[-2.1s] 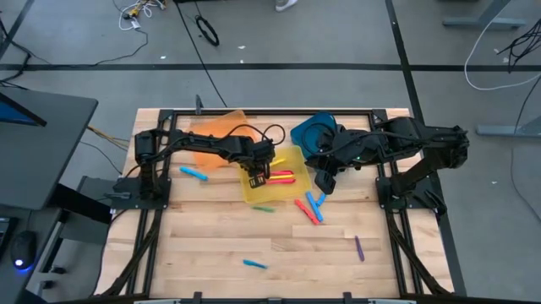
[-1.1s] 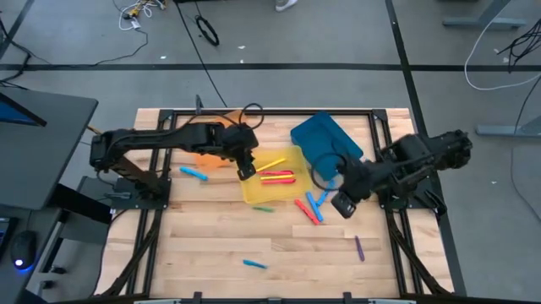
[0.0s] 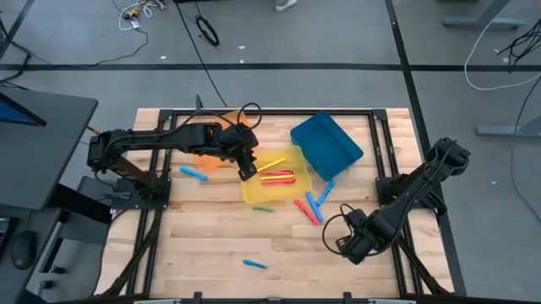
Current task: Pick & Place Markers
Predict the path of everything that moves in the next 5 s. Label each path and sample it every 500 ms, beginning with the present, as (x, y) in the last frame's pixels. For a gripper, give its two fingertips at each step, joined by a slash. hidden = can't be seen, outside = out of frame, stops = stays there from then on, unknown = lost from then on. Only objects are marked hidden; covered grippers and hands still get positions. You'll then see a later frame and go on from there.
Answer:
purple pen: hidden hidden hidden (361, 249) (369, 265) (378, 248) hidden hidden hidden (270, 138) (270, 139)
robot's left gripper: (253, 153)/(256, 159) (253, 153)/(256, 159) (256, 152)/(259, 157) (256, 152)/(259, 157) (256, 152)/(259, 157) (256, 153)/(259, 159) (263, 157)/(265, 163) (257, 148)/(257, 154) (260, 134)/(260, 144) (268, 131)/(267, 147) (281, 137)/(279, 153)
robot's right gripper: (353, 247)/(367, 242) (354, 246)/(364, 243) (355, 244)/(363, 242) (359, 244)/(359, 244) (365, 259)/(366, 258) (366, 233)/(367, 232) (319, 192)/(319, 191) (278, 152)/(278, 151) (272, 133)/(273, 132) stops

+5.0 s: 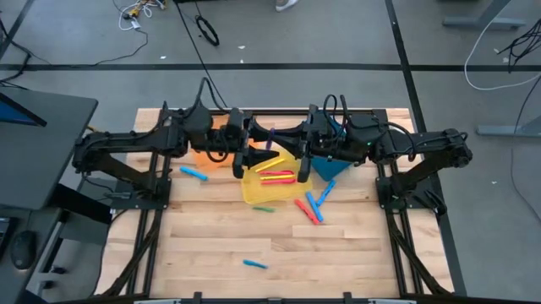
purple pen: (270, 139) (270, 139) (270, 137) (268, 130) (232, 97) (206, 73) hidden hidden hidden hidden hidden
robot's left gripper: (281, 137)/(279, 153) (281, 139)/(280, 147) (280, 142)/(280, 145) (278, 137)/(277, 140) (241, 105)/(242, 108) (206, 69)/(209, 71) (209, 92)/(212, 94) (213, 125)/(215, 127) (221, 132)/(222, 133) (222, 138)/(224, 139) (221, 140)/(223, 142)
robot's right gripper: (270, 135)/(271, 134) (270, 136)/(271, 135) (270, 136)/(271, 135) (286, 138)/(289, 125) (306, 150)/(308, 135) (294, 157)/(297, 143) stops

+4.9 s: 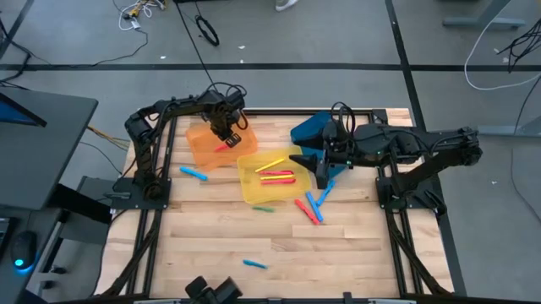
robot's left gripper: (223, 138)/(225, 139) (216, 146)/(218, 148) (217, 141)/(222, 145) (215, 131)/(220, 136) (219, 140)/(223, 147) (225, 167)/(228, 174) (228, 173)/(230, 180) (228, 173)/(230, 180) (229, 173)/(230, 180) (229, 173)/(231, 180) (223, 182)/(225, 189)

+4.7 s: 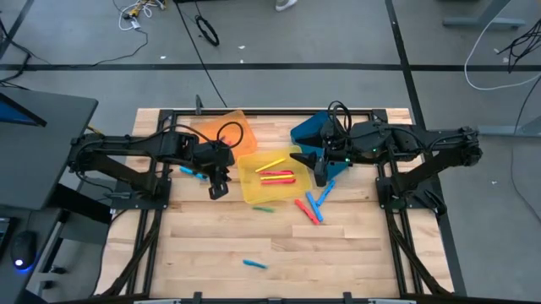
robot's left gripper: (229, 173)/(231, 180) (222, 193)/(223, 200) (233, 229)/(231, 238) (253, 242)/(251, 251) (258, 260)/(256, 268) (257, 262)/(255, 270) (258, 260)/(256, 268) (256, 263)/(255, 265) (252, 253)/(252, 255) (257, 227)/(257, 230) (261, 168)/(263, 170)
robot's right gripper: (291, 154)/(295, 141) (291, 155)/(296, 141) (296, 163)/(300, 150) (308, 180)/(311, 165) (316, 191)/(318, 176) stops

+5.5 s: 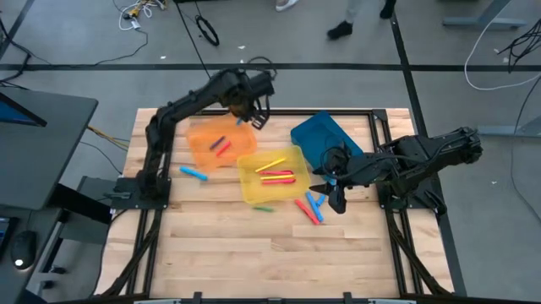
small blue pen: (243, 117) (238, 111) (215, 126) (215, 133) (215, 146) (215, 149) (216, 151) (216, 151) hidden hidden (216, 151)
robot's left gripper: (244, 115)/(246, 117) (239, 108)/(241, 109) (217, 124)/(218, 125) (217, 131)/(218, 132) (216, 145)/(218, 146) (216, 147)/(218, 149) (215, 146)/(221, 150) (226, 130)/(230, 135) (235, 143)/(237, 148) (240, 195)/(239, 200) (255, 219)/(253, 226)
robot's right gripper: (310, 189)/(313, 174) (309, 184)/(313, 171) (307, 178)/(312, 165) (306, 174)/(312, 162) (305, 171)/(311, 159) (305, 171)/(311, 159) (305, 172)/(311, 159) (306, 172)/(313, 160) (308, 173)/(314, 160) (318, 176)/(324, 164) (324, 182)/(329, 168)

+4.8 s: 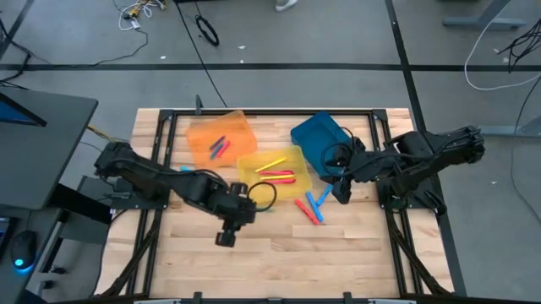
green pen: (263, 209) hidden hidden hidden hidden hidden hidden hidden hidden (235, 110) (232, 115)
robot's left gripper: (246, 218)/(245, 223) (265, 211)/(263, 221) (270, 215)/(268, 224) (268, 208)/(267, 218) (267, 214)/(266, 223) (266, 219)/(266, 221) (265, 220)/(265, 222) (271, 207)/(271, 209) (255, 158)/(256, 160) (241, 112)/(243, 113) (231, 107)/(234, 108)

